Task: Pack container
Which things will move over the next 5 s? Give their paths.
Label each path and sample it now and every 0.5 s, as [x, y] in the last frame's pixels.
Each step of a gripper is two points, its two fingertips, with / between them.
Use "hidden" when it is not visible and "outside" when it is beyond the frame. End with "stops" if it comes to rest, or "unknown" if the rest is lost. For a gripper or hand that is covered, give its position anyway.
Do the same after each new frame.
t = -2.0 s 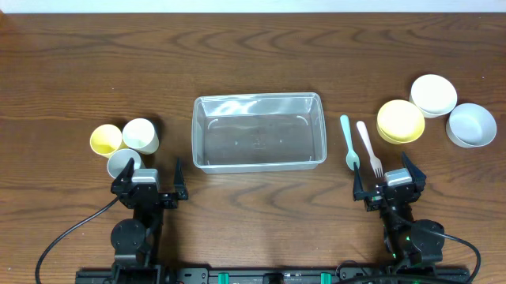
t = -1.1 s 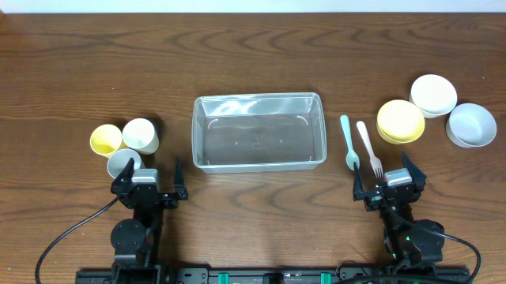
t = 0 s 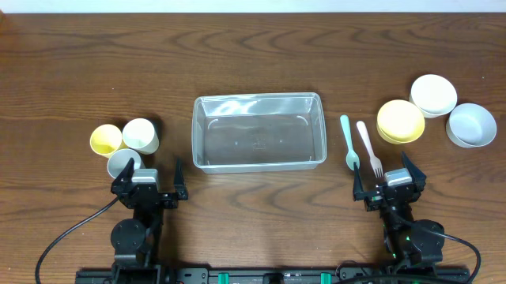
white cup: [141, 136] [141, 136] [141, 136] [141, 136] [141, 136] [141, 136] [141, 136] [141, 136] [142, 139] [143, 132] [181, 112]
robot's left gripper: [134, 160]/[177, 160] [134, 160]/[177, 160] [135, 165]/[176, 163] [114, 157]/[160, 148] [119, 132]/[165, 123] [134, 133]/[174, 127] [137, 137]/[174, 131] [149, 137]/[163, 134] [155, 136]/[157, 135] [156, 133]/[156, 133] [191, 98]/[192, 98]
robot's right gripper: [355, 164]/[399, 154] [355, 164]/[399, 154] [354, 165]/[396, 156] [362, 152]/[406, 145] [359, 148]/[402, 144] [357, 153]/[400, 149] [357, 157]/[400, 153] stops

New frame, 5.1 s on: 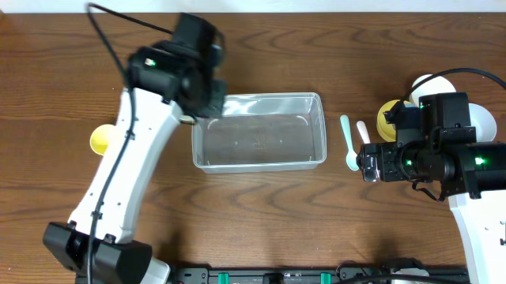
white cup: [191, 107] [198, 113] [205, 118] [212, 123] stops
grey cup: hidden hidden hidden [126, 166] [126, 166] [126, 166] [127, 167] [129, 172] [132, 174] [133, 177] hidden
robot's left gripper: [207, 105]/[208, 105] [230, 122]/[231, 122] [228, 123]/[228, 124] [209, 119]/[242, 125] [162, 112]/[208, 109] [107, 156]/[146, 134] [126, 176]/[161, 158] [136, 175]/[157, 164] [143, 172]/[149, 168] [146, 170]/[147, 170] [149, 167]/[150, 166]

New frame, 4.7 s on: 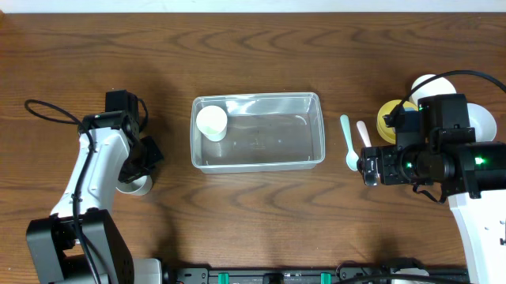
grey cup: [134, 178] hidden hidden hidden [209, 148] stops
robot's left gripper: [146, 171]/[147, 170] [161, 143]/[162, 143] [211, 138]/[212, 138] [224, 141]/[224, 141] [225, 146]/[226, 146] [223, 155]/[225, 155] [210, 148]/[235, 155] [126, 107]/[170, 102] [103, 128]/[139, 114] [107, 136]/[140, 123] [113, 148]/[141, 136]

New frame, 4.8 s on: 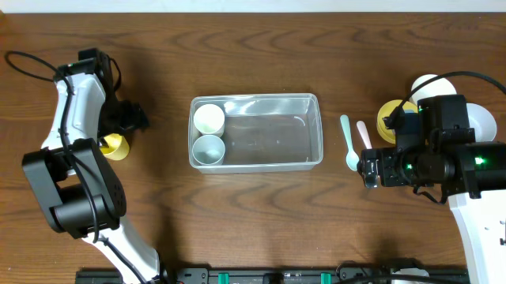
yellow cup: [109, 142] [111, 145] [113, 149] [136, 126] hidden hidden [240, 110] [241, 114] [235, 116] stops
robot's left gripper: [108, 145]/[141, 131] [121, 146]/[134, 140] [127, 143]/[128, 143] [147, 127]/[148, 126] [238, 120]/[239, 120] [257, 99]/[257, 99] [254, 118]/[255, 118] [255, 114]/[256, 114] [246, 121]/[247, 122] [239, 118]/[256, 125] [227, 104]/[255, 116]
robot's right gripper: [359, 167]/[401, 163] [359, 168]/[401, 165] [359, 167]/[401, 164] [358, 160]/[401, 156] [358, 160]/[401, 156] [358, 161]/[401, 157] [358, 161]/[401, 157] [358, 163]/[401, 159] [358, 163]/[401, 159] [358, 163]/[401, 159] [358, 157]/[401, 153]

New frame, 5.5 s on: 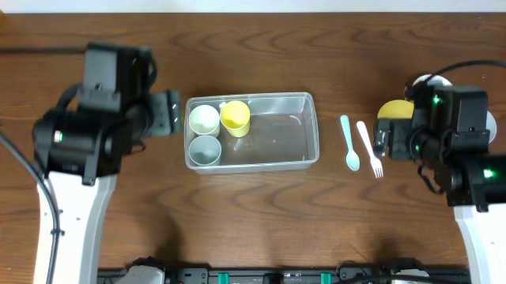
yellow bowl: [400, 121] [400, 121] [400, 121] [401, 122] [402, 125] [403, 126] [402, 116] [323, 79] [294, 107] [278, 127] [273, 136]
robot's left gripper: [131, 106]/[174, 105] [129, 158]/[172, 154] stops
robot's right gripper: [375, 127]/[422, 126] [377, 93]/[419, 90] [367, 123]/[402, 122] [375, 125]/[392, 125] [375, 132]/[385, 132] [381, 132]/[381, 132] [377, 118]/[377, 118] [302, 109]/[302, 109] [269, 132]/[269, 131] [268, 137]/[278, 127] [272, 136]/[281, 127]

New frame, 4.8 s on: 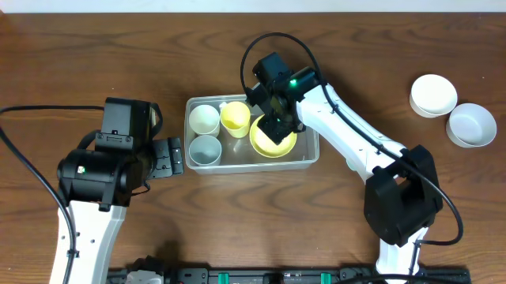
yellow bowl: [273, 136] [273, 136] [276, 133] [285, 125] stops
white bowl: [433, 95] [433, 95] [433, 95] [433, 95] [433, 95] hidden [433, 95] [433, 95] [433, 97] [427, 101] [410, 97]
robot's right gripper: [269, 137]/[282, 124] [277, 133]/[277, 133] [293, 135]/[293, 135] [301, 126]/[301, 126] [299, 122]/[302, 121] [357, 60]/[398, 60] [418, 76]/[458, 82] [402, 99]/[434, 102] [407, 107]/[421, 108] [404, 105]/[406, 105] [388, 97]/[388, 97]

